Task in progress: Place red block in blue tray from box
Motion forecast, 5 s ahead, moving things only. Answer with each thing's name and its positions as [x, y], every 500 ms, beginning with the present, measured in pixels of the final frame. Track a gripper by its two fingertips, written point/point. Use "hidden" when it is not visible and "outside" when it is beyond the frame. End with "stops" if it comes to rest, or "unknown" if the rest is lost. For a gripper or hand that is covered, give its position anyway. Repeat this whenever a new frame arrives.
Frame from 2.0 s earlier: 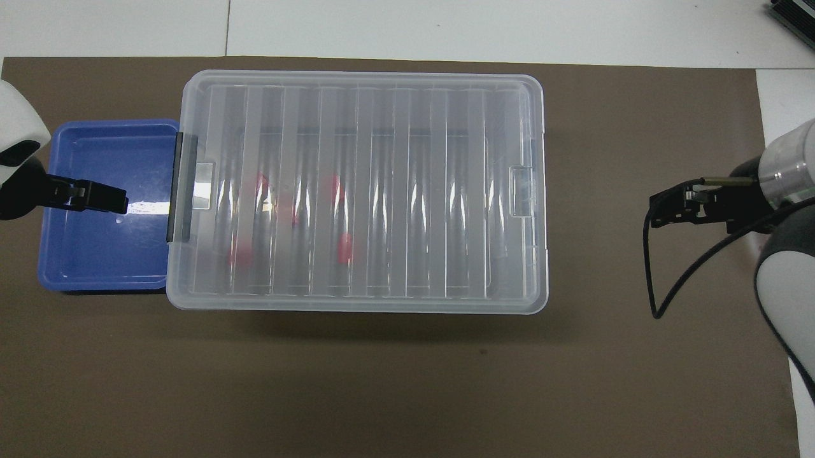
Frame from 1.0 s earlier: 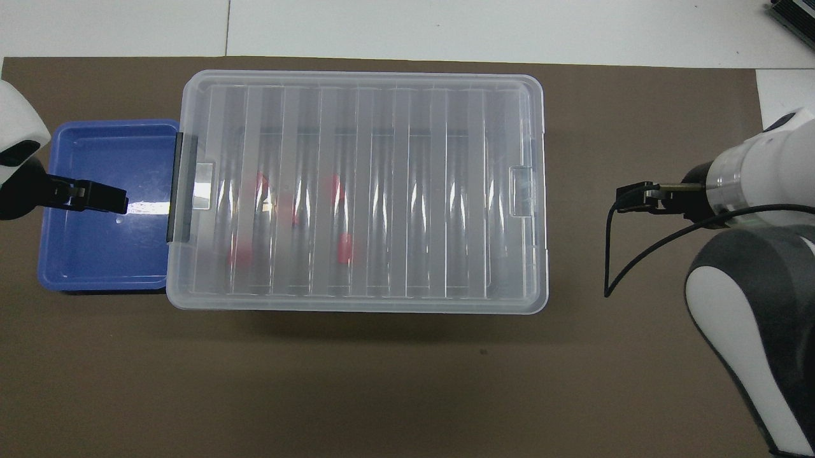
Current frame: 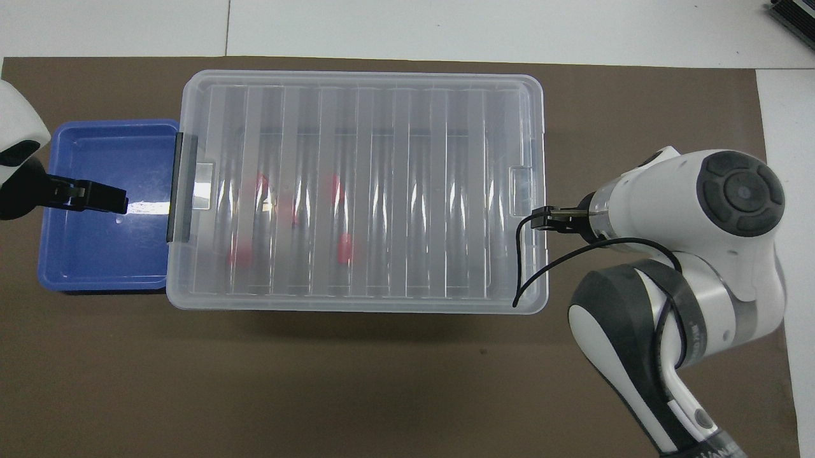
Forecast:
clear plastic box lid: [362, 191] [362, 191] [369, 191] [385, 191] [451, 192] [480, 198] [498, 203] [506, 205] stops
robot's left gripper: [119, 203]/[51, 198] [119, 203]/[51, 198] [119, 203]/[51, 198] [119, 203]/[51, 198] [119, 203]/[51, 198] [119, 203]/[51, 198] [146, 172]/[80, 186] [268, 176]/[215, 196] [297, 196]/[253, 211] [303, 205]/[268, 215] [282, 215]/[266, 220]
robot's right gripper: [591, 226]/[542, 222] [581, 227]/[538, 224] [575, 228]/[535, 225] [610, 226]/[571, 226] [662, 222]/[624, 229] [689, 220]/[652, 230] [708, 221]/[670, 231] [715, 222]/[677, 231] [715, 225]/[676, 228] [713, 227]/[674, 225] [703, 224]/[679, 223]

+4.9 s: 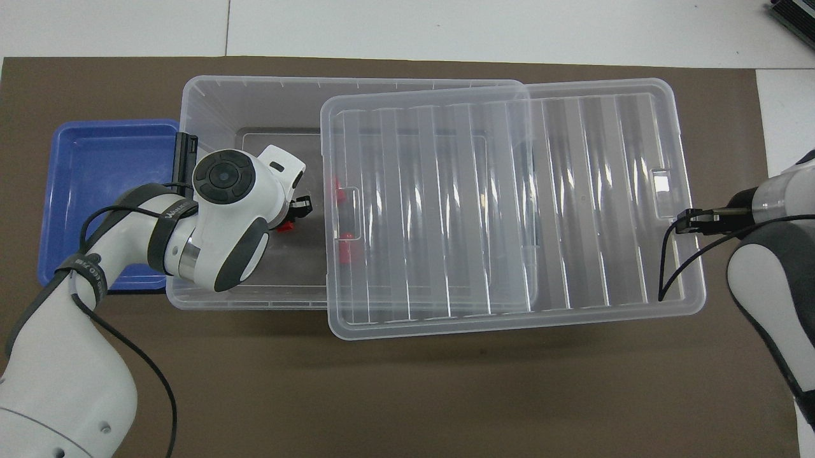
clear plastic box lid: [507, 205] [514, 198] [518, 183] [508, 189] [503, 192] [503, 192] [503, 192] [503, 192] [503, 192] [503, 192] [495, 192]
red block: [284, 219] [242, 211] [93, 198] [96, 213] [116, 232] [119, 241] stops
robot's left gripper: [287, 216]/[271, 220] [229, 203]/[208, 209] [81, 195]/[59, 194] [114, 219]/[96, 218] [126, 234]/[109, 233] [128, 244]/[111, 245] [137, 243]/[97, 244] [104, 216]/[49, 215] [58, 220]/outside [120, 223]/[53, 209] [134, 215]/[68, 200]
robot's right gripper: [704, 224]/[678, 223] [698, 224]/[687, 223] [697, 227]/[687, 225] [689, 229]/[680, 229] [685, 230]/[675, 230] [715, 222]/[667, 222] [759, 216]/[696, 214] [777, 212]/[714, 205] [740, 190]/[730, 189] [710, 187]/[710, 187] [687, 191]/[687, 191]

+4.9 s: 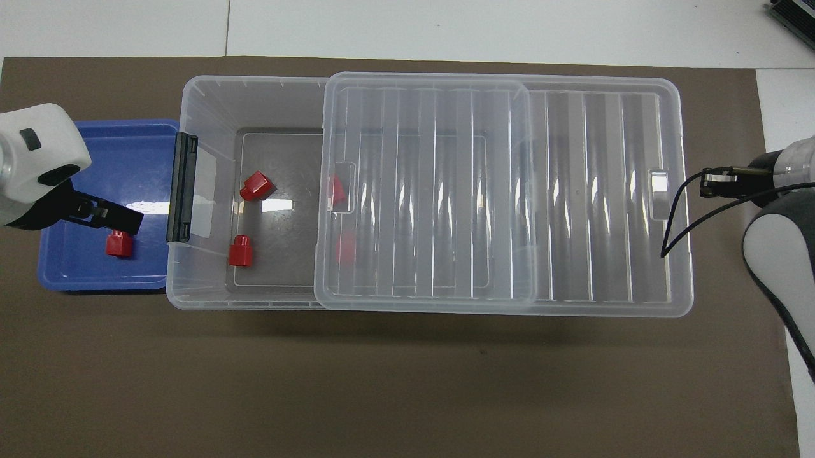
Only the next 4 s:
clear plastic box lid: [503, 192] [474, 192] [429, 192] [381, 191] [367, 191] stops
robot's left gripper: [134, 221]/[68, 206] [145, 215]/[81, 200] [146, 217]/[81, 202] [145, 216]/[80, 202] [143, 209]/[81, 207] [120, 206]/[56, 207] [114, 206]/[49, 208] [112, 207]/[46, 207] [109, 212]/[42, 212]
robot's right gripper: [694, 189]/[694, 189] [653, 191]/[652, 191] [595, 198]/[595, 198] [566, 206]/[566, 206] [555, 208]/[555, 209] [559, 207]/[553, 208] [640, 211]/[589, 212] [725, 200]/[659, 196] [756, 209]/[687, 202]

